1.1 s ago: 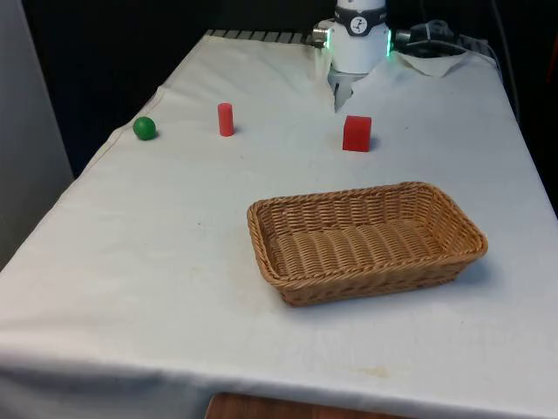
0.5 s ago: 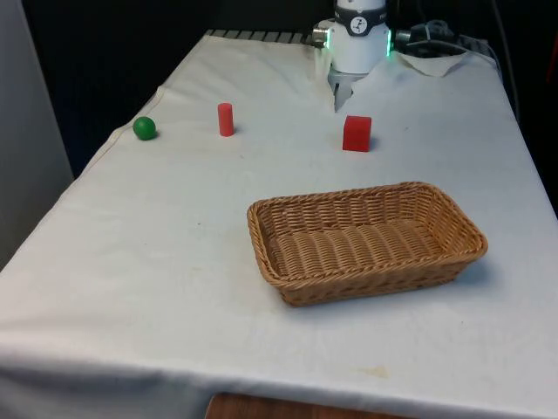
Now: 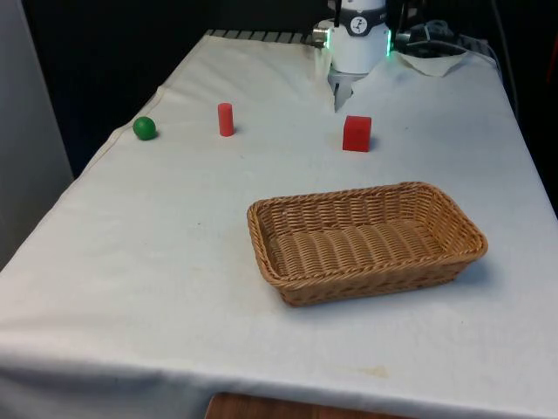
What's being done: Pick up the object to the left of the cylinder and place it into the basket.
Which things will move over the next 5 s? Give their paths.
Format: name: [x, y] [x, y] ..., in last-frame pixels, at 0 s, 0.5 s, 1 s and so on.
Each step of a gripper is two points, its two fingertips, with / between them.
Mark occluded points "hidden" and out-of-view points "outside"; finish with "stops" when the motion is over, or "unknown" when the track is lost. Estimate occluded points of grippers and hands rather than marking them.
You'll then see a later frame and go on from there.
red cube: [357, 134] [357, 134] [357, 134] [357, 134] [357, 134] [355, 133] [349, 133] [344, 132] [342, 128] [340, 124] [337, 118]
black two-finger gripper: [336, 25]/[400, 31] [338, 42]/[398, 50] [341, 59]/[397, 69] [345, 77]/[398, 87] [345, 95]/[396, 105] [338, 112]/[386, 122] [332, 124]/[371, 132] [327, 133]/[358, 140] [326, 129]/[357, 137] [323, 125]/[355, 133] [317, 119]/[352, 127]

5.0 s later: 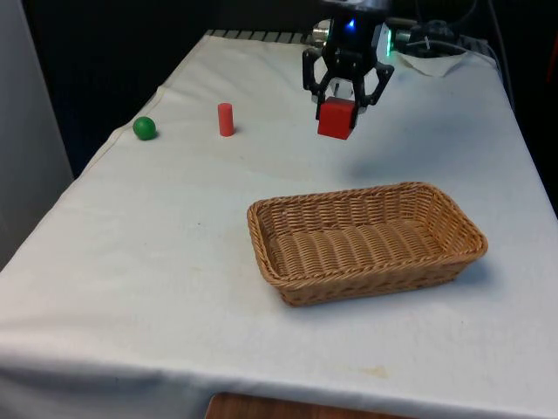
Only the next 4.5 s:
red cube: [337, 118] [332, 124] [327, 143] [325, 170] [336, 199] [349, 213] [349, 235] [349, 242] stops
black two-finger gripper: [317, 119]/[352, 127] [312, 124]/[349, 134] [306, 141]/[344, 154] [303, 168]/[342, 182] [313, 197]/[354, 212] [328, 212]/[368, 226] [326, 229]/[371, 244] [319, 227]/[379, 246] [317, 208]/[386, 229] [317, 181]/[391, 201]

